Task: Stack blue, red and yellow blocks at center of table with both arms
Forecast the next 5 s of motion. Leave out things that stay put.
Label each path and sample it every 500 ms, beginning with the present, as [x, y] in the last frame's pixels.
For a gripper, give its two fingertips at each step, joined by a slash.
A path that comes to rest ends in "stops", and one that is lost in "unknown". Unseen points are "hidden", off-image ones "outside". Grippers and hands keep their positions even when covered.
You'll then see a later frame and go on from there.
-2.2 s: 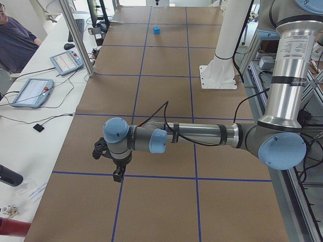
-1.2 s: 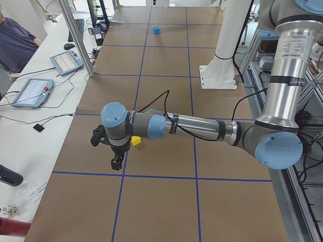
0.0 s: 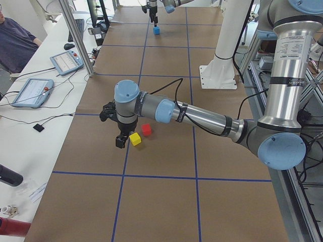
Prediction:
blue block: [156, 31] [156, 31] [153, 30] [150, 28] [146, 27] [140, 32] [143, 47] [147, 64] [149, 71] [150, 73] [151, 74]
robot's right gripper: [156, 28]/[152, 24] [157, 31]/[154, 27] [158, 33]/[155, 29] [158, 33]/[156, 31] [149, 29]/[147, 28] [141, 38]/[140, 35] [143, 60]/[143, 57] [149, 71]/[149, 67] [150, 74]/[150, 70] [151, 75]/[151, 71] [152, 76]/[152, 72]

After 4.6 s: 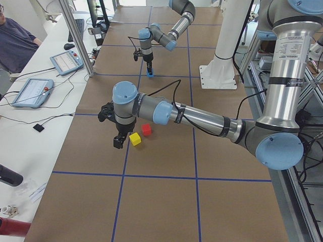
red block: [146, 130] [146, 130] [146, 130] [146, 130] [146, 130] [146, 130] [146, 130] [146, 130] [147, 128] [147, 123] [146, 91]
robot's left gripper: [121, 147]/[130, 132] [120, 147]/[130, 132] [119, 145]/[128, 131] [121, 132]/[127, 118] [134, 124]/[133, 112] [142, 128]/[140, 116] [146, 132]/[144, 120] [148, 136]/[147, 125] [148, 134]/[147, 126] [148, 124]/[148, 118] [146, 94]/[145, 88]
robot's right gripper: [151, 75]/[151, 72] [152, 76]/[152, 71] [150, 75]/[150, 68] [143, 60]/[144, 54] [140, 46]/[140, 40] [139, 36]/[138, 31] [139, 34]/[138, 30] [139, 34]/[138, 30] [139, 34]/[138, 30] [138, 33]/[138, 28] [138, 30]/[138, 25]

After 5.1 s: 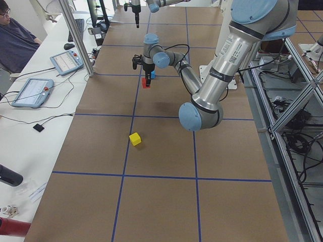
red block: [146, 83] [148, 77] [150, 71] [151, 66] [150, 68] [150, 69] [150, 69] hidden hidden hidden hidden
robot's left gripper: [147, 88]/[147, 82] [150, 74]/[150, 70] [152, 71]/[152, 67] [152, 70]/[153, 66] [151, 72]/[152, 68] [151, 72]/[152, 68] [151, 72]/[152, 64] [148, 68]/[150, 60] [137, 86]/[139, 76] [134, 114]/[133, 103] [130, 129]/[127, 118]

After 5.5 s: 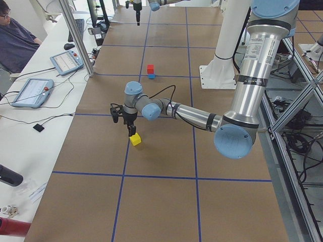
yellow block: [135, 139] [135, 139] [135, 139] [135, 139] [135, 139] [135, 127] [134, 111] [139, 92] [146, 73] [150, 61] [150, 62]
robot's left gripper: [130, 137]/[126, 126] [133, 139]/[128, 128] [136, 142]/[132, 132] [137, 146]/[133, 135] [136, 144]/[133, 137] [135, 134]/[133, 127] [135, 105]/[135, 99] [144, 75]/[144, 70] [147, 62]/[148, 58] [150, 65]/[150, 61] [150, 66]/[151, 62]

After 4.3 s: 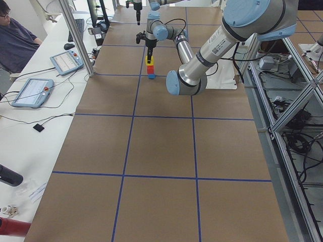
robot's left gripper: [149, 64]/[149, 60] [150, 66]/[151, 62] [150, 66]/[151, 63] [151, 68]/[151, 62] [150, 66]/[151, 59] [144, 65]/[145, 56] [134, 97]/[137, 87] [128, 141]/[134, 127] [125, 176]/[132, 159] [123, 182]/[129, 164] [130, 176]/[133, 158]
robot's right gripper: [139, 26]/[140, 22] [139, 26]/[140, 22] [139, 26]/[139, 22] [139, 26]/[139, 22] [139, 26]/[139, 21] [138, 24]/[138, 20] [137, 18]/[138, 13] [142, 9]/[145, 6] [152, 7]/[154, 4] [154, 7]/[157, 4] [155, 7]/[157, 4]

